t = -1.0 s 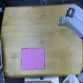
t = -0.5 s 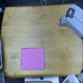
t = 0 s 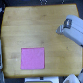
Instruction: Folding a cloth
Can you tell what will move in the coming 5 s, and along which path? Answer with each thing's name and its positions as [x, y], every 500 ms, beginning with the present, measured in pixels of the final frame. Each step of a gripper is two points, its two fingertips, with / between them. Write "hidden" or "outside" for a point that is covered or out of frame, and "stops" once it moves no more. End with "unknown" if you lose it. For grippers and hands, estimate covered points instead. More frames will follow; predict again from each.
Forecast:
pink cloth: [33, 58] [33, 58] [33, 58] [33, 58] [33, 58] [33, 58] [33, 58] [34, 58] [34, 57] [35, 57] [34, 58]
robot gripper: [56, 31]/[58, 34] [49, 37]/[51, 39] [42, 41]/[45, 44] [38, 46]/[42, 48] [38, 49]/[42, 51] [39, 51]/[42, 52] [39, 51]/[42, 52] [41, 52]/[43, 52] [42, 52]/[43, 52] [42, 52]/[43, 52] [41, 51]/[42, 51]

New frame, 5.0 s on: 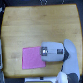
pink cloth: [34, 58] [33, 58] [32, 58] [29, 59] [26, 59] [24, 60] [23, 61] stops
robot gripper: [41, 51]/[42, 51] [39, 49]/[40, 50] [35, 50]/[36, 51] [26, 52]/[27, 53] [18, 54]/[19, 55] [14, 56]/[15, 56] [13, 55]/[15, 56] [14, 52]/[17, 54] [15, 47]/[19, 50] [18, 37]/[22, 40] [20, 30]/[24, 34]

